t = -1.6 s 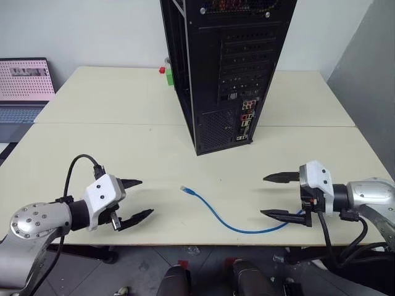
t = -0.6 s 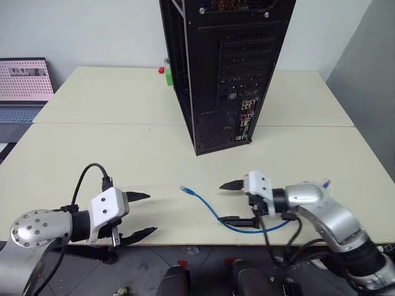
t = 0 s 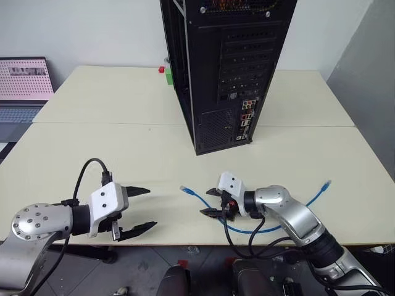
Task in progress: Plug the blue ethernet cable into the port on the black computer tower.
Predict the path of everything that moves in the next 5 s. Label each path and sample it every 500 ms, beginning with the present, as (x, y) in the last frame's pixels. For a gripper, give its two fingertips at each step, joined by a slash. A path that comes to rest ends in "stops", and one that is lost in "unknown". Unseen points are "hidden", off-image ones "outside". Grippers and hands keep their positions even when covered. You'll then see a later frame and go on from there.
blue ethernet cable: (258, 232) (275, 225) (293, 217) (300, 215) (299, 215) (290, 216) (283, 217) stops
left gripper: (151, 191)/(157, 222) (159, 191)/(165, 222) (168, 190)/(173, 222) (173, 190)/(177, 222) (174, 189)/(179, 220) (187, 184)/(192, 214) (202, 188)/(203, 207) (204, 192)/(205, 202) (204, 195)/(205, 201) (210, 187)/(210, 203) (211, 187)/(211, 200)
right gripper: (206, 192)/(199, 211) (223, 191)/(218, 208) (241, 190)/(237, 205) (237, 184)/(233, 198) (233, 188)/(230, 196) (222, 191)/(221, 195) (213, 195)/(212, 199) (212, 195)/(210, 199) (212, 195)/(211, 199) (215, 193)/(213, 198) (216, 190)/(215, 197)

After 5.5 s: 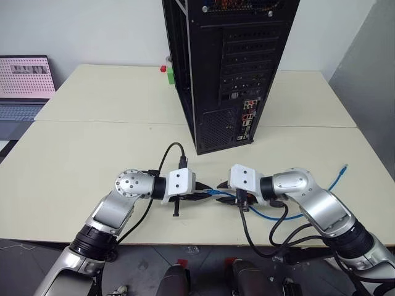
blue ethernet cable: (285, 219) (284, 208) (282, 206) (281, 204) (281, 203) (280, 204) (278, 205) (278, 205) (280, 205) (286, 196) (289, 193)
left gripper: (212, 189)/(212, 195) (214, 171)/(213, 178) (218, 168)/(215, 175) (219, 164)/(216, 171) (219, 163)/(216, 171) (219, 163)/(215, 170) (219, 163)/(216, 170) (215, 160)/(213, 170) (198, 149)/(208, 173) (197, 147)/(214, 168) (197, 140)/(217, 161)
right gripper: (217, 187)/(215, 199) (248, 170)/(243, 189) (228, 168)/(222, 186) (217, 169)/(212, 182) (218, 170)/(215, 178) (220, 169)/(217, 179) (220, 164)/(217, 172) (222, 164)/(218, 169) (228, 157)/(225, 161) (247, 132)/(242, 135) (251, 125)/(247, 128)

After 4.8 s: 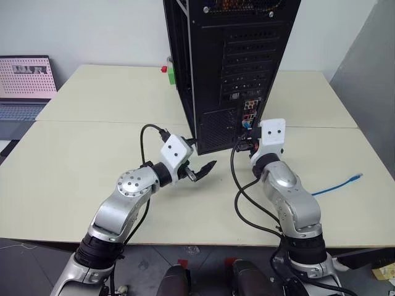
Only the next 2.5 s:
left gripper: (197, 140)/(217, 161) (197, 140)/(217, 160) (198, 140)/(218, 160) (198, 139)/(219, 159) (195, 138)/(216, 157) (187, 139)/(205, 160)
right gripper: (250, 126)/(246, 129) (253, 123)/(249, 126) (251, 121)/(247, 123) (251, 117)/(247, 120) (250, 119)/(243, 122) (262, 129)/(243, 138)

